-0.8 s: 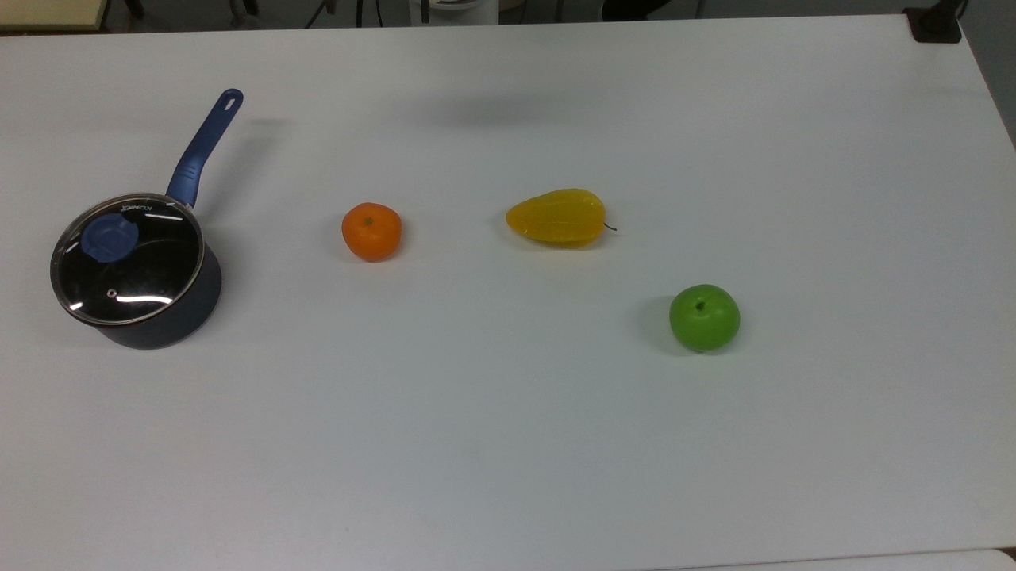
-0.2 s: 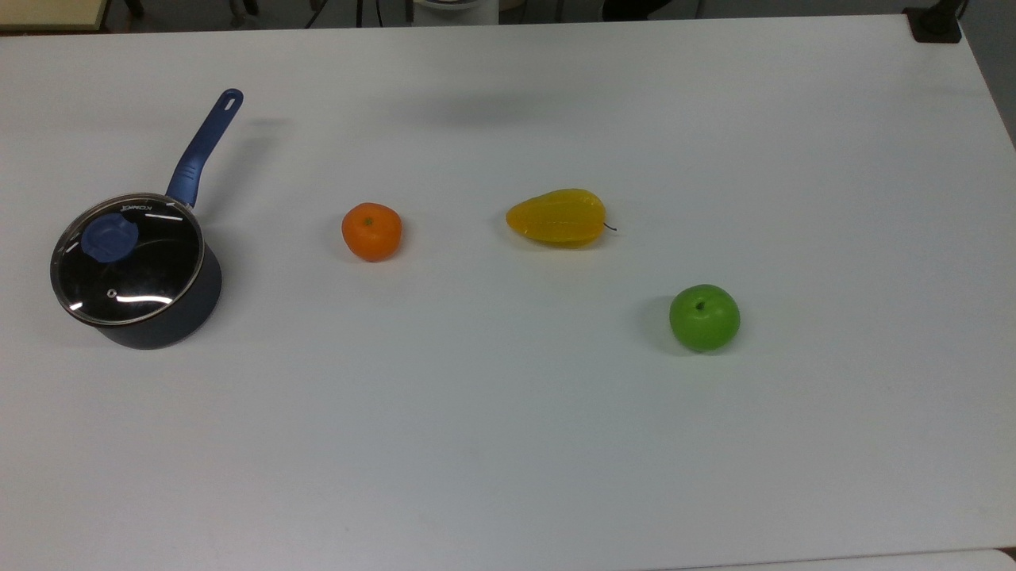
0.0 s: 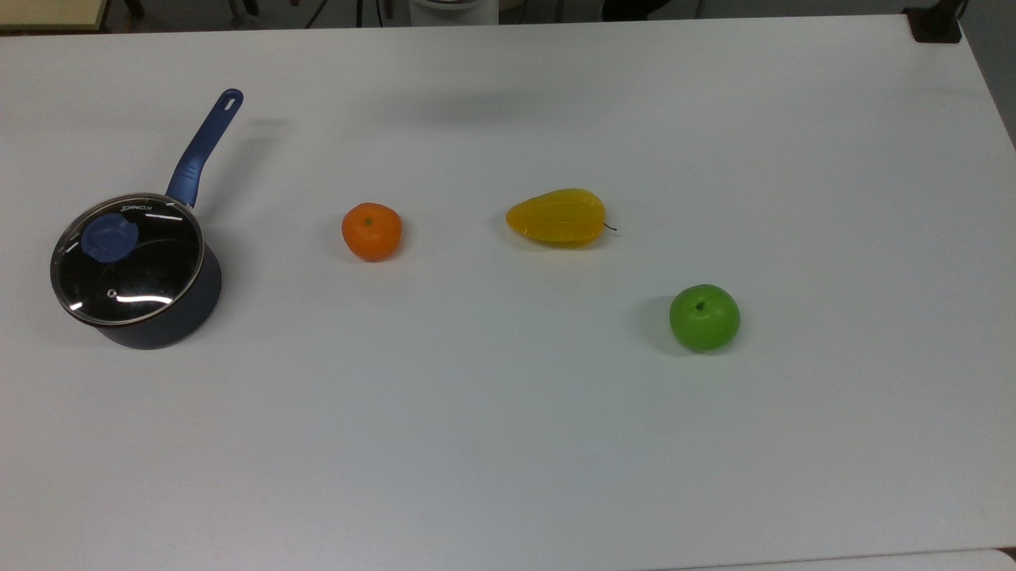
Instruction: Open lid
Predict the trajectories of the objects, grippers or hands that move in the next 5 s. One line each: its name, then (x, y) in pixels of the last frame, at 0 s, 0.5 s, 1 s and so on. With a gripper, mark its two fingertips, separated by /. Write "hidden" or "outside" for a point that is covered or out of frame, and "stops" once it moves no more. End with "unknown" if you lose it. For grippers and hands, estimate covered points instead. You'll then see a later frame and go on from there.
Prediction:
glass lid with blue knob: (127, 259) (127, 259) (127, 259) (127, 259) (127, 259) (127, 259) (127, 259) (126, 260) (139, 257) (237, 264) (393, 280)
gripper: (294, 1)/(380, 13) (178, 29)/(263, 50) (83, 97)/(159, 126) (54, 168)/(121, 198) (74, 202)/(141, 230) (77, 220)/(143, 248) (79, 224)/(144, 251) (88, 232)/(136, 252) (78, 227)/(126, 246) (186, 231)/(242, 246) (375, 257)/(428, 270)

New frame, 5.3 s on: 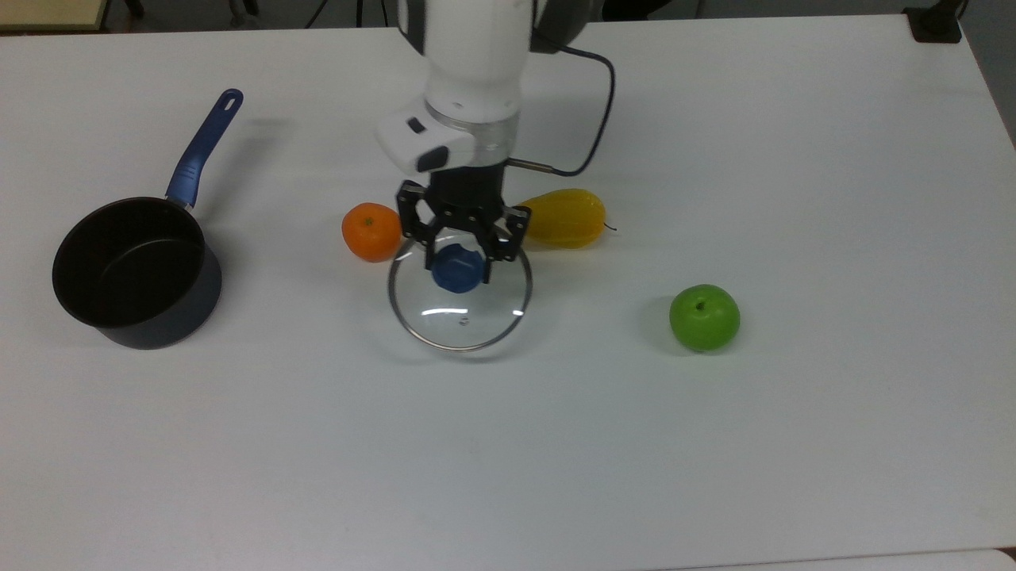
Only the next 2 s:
glass lid with blue knob: (460, 287) (498, 309) (498, 317) stops
gripper: (433, 266)/(483, 278) (474, 291)/(523, 300) (474, 300)/(522, 308) (463, 296)/(533, 307) (417, 233)/(494, 250)

